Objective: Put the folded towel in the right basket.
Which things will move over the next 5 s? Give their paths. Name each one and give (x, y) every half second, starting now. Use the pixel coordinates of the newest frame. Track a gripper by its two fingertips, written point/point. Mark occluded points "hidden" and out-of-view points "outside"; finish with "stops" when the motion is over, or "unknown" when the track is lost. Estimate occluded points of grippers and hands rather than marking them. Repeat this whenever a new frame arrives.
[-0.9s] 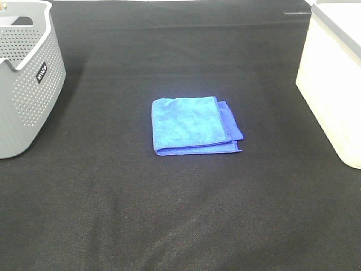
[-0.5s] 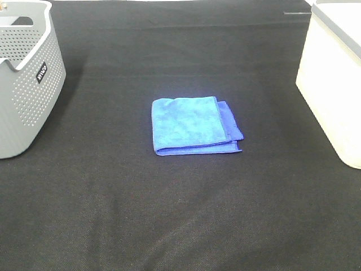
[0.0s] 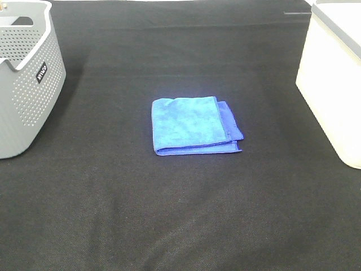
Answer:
blue folded towel: (195, 126) (195, 126) (195, 126) (195, 126) (195, 126) (195, 126) (195, 126) (195, 126) (195, 126) (194, 126) (188, 127)
black robot gripper: outside outside outside outside outside outside outside outside (234, 57)/(276, 76) (216, 105)/(249, 120) (194, 115)/(212, 123)

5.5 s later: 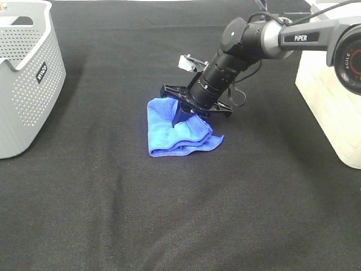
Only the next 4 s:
blue folded towel: (182, 128) (191, 110) hidden hidden hidden hidden hidden hidden hidden
black robot gripper: (174, 124)/(177, 125) (183, 99)/(187, 100) outside outside outside outside outside outside outside

